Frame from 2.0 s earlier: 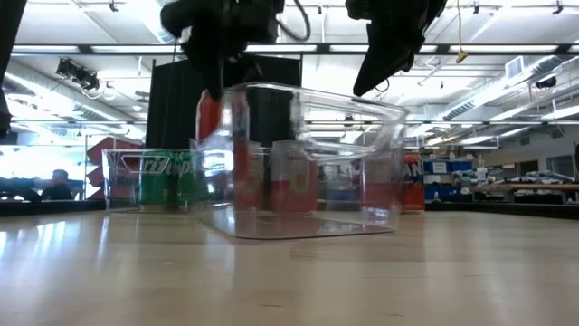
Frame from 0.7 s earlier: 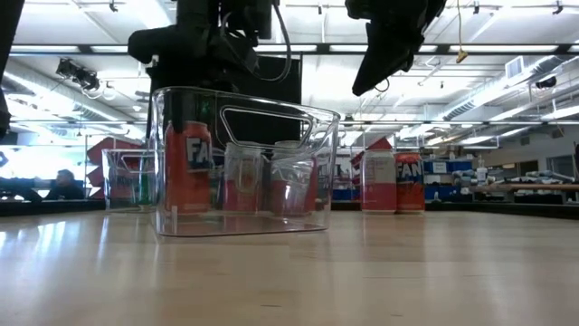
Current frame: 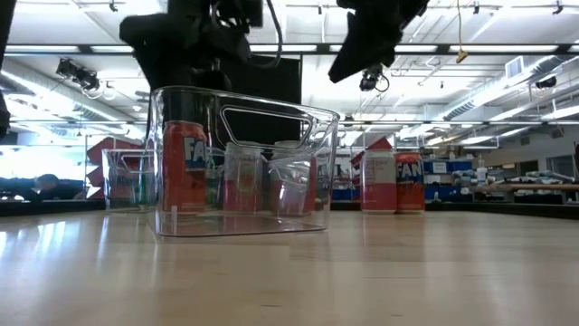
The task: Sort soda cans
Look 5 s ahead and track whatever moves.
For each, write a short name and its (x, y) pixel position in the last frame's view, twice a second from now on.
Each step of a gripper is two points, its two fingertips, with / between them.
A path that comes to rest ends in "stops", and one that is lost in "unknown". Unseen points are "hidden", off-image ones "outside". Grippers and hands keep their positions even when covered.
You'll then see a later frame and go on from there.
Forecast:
orange Fanta can: (301, 181) (301, 181) (301, 181) (301, 181) (301, 181) (301, 168) (302, 136) (302, 104) (294, 86) (275, 88) (258, 101)
robot's left gripper: (199, 131)/(168, 119) (217, 81)/(190, 56) (203, 72)/(170, 42) (183, 51)/(146, 19) (183, 51)/(148, 19) (183, 52)/(148, 18) (183, 54)/(149, 20) (187, 48)/(157, 15) (188, 54)/(162, 20) (196, 75)/(179, 57) (194, 83)/(185, 76)
robot's right gripper: (330, 79)/(332, 81) (303, 97)/(312, 101) (290, 132)/(312, 139) (280, 152)/(306, 160) (283, 154)/(304, 161) (282, 154)/(306, 162) (290, 161)/(310, 167) (294, 98)/(313, 109) (288, 46)/(305, 67) (270, 51)/(289, 74) (256, 45)/(276, 70)

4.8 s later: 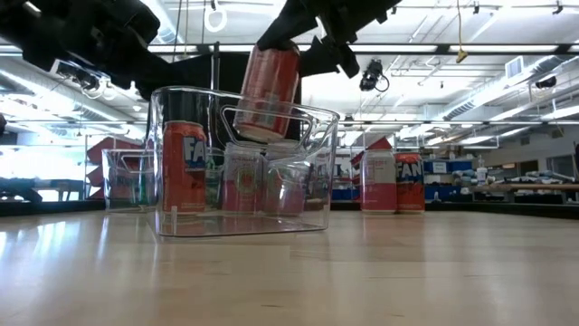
orange Fanta can: (268, 92) (243, 113) (233, 158) (235, 168) (237, 173) stops
robot's left gripper: (194, 86)/(184, 77) (193, 77)/(184, 70) (191, 73)/(182, 66) (193, 70)/(184, 63) (192, 71)/(184, 63) (192, 72)/(184, 65) (192, 72)/(184, 65) (193, 68)/(185, 60) stops
robot's right gripper: (262, 48)/(282, 74) (234, 72)/(256, 90) (216, 122)/(240, 130) (216, 141)/(242, 148) (211, 137)/(244, 146) (239, 80)/(265, 93) (357, 105)/(371, 100) (392, 124)/(405, 118) (398, 141)/(412, 137) (396, 165)/(412, 161) (385, 162)/(402, 158)

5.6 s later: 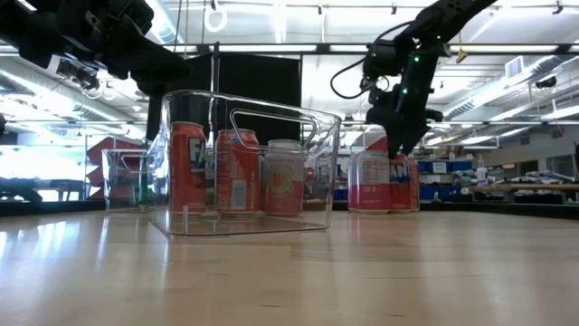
clear plastic bin: (244, 165) (244, 165) (244, 165) (244, 165) (244, 165) (244, 165) (244, 165) (244, 165) (254, 167) (263, 169) (271, 171)
orange Fanta can: (186, 168) (186, 168) (186, 168) (186, 168) (186, 168) (186, 168) (186, 168) (186, 168) (189, 168) (196, 169) (203, 169)
orange Fanta can: (395, 183) (395, 183) (395, 183) (396, 183) (401, 182) (410, 160) (359, 105) (280, 112) (269, 144) (274, 160) (280, 171)
robot's right gripper: (392, 162)/(403, 160) (396, 133)/(401, 134) (386, 149)/(395, 145) (392, 162)/(393, 154) (393, 174)/(394, 169) (414, 152)/(413, 152) (359, 69)/(361, 78) (268, 75)/(275, 84) (263, 121)/(270, 122) (266, 134)/(276, 133) (270, 150)/(286, 145)

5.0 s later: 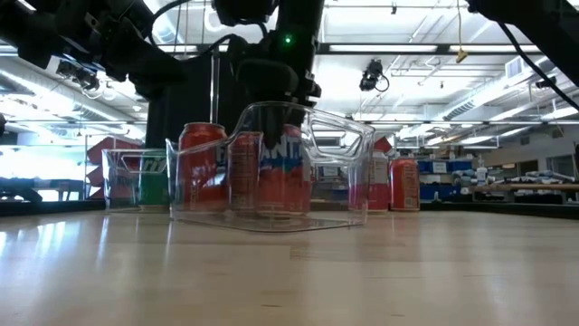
orange Fanta can: (405, 185) (405, 185) (405, 185) (405, 185) (405, 185) (405, 185) (405, 185) (408, 183) (395, 118) (339, 90) (274, 76)
robot's right gripper: (270, 150)/(286, 145) (267, 113)/(284, 111) (317, 72)/(328, 69) (378, 121)/(384, 119) (393, 139)/(401, 139) (388, 140)/(409, 142) (388, 164)/(409, 166) (392, 170)/(408, 171) (382, 99)/(395, 102) (360, 39)/(372, 52) (274, 16)/(287, 40)

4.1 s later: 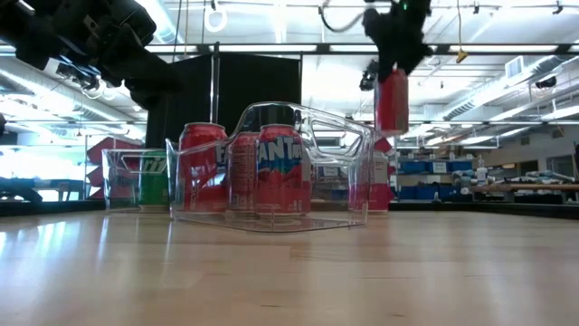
orange Fanta can: (392, 102) (326, 88) (261, 73) (242, 110) (239, 156) (238, 166) stops
pink and white Spindrift can: (291, 178) (291, 178) (291, 178) (292, 179) (294, 179) (295, 179) (295, 179) (295, 179) (296, 179) (306, 147) (325, 68)
robot's right gripper: (381, 84)/(394, 88) (346, 27)/(357, 44) (259, 19)/(272, 42) (235, 80)/(250, 93) (227, 129)/(243, 134) (218, 115)/(241, 123) (262, 76)/(274, 82) (287, 126)/(292, 132) (294, 155)/(297, 159) (301, 130)/(303, 135) (327, 37)/(329, 55)

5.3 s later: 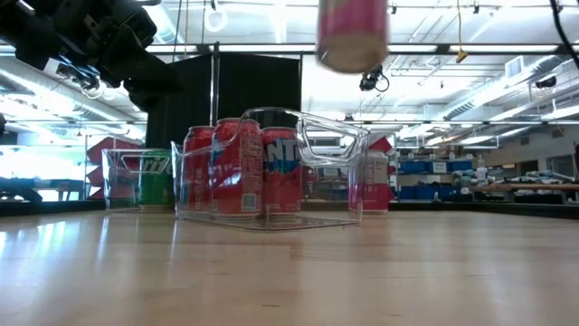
pink and white Spindrift can: (353, 14) hidden hidden hidden hidden hidden hidden (388, 87) (428, 102) (494, 126) (560, 151)
clear plastic bin: hidden hidden hidden hidden hidden hidden hidden (451, 161) (455, 162) (462, 162) (469, 163)
robot's right gripper: outside outside outside outside outside outside outside (355, 10)/(372, 53) (539, 20)/(534, 46) outside outside

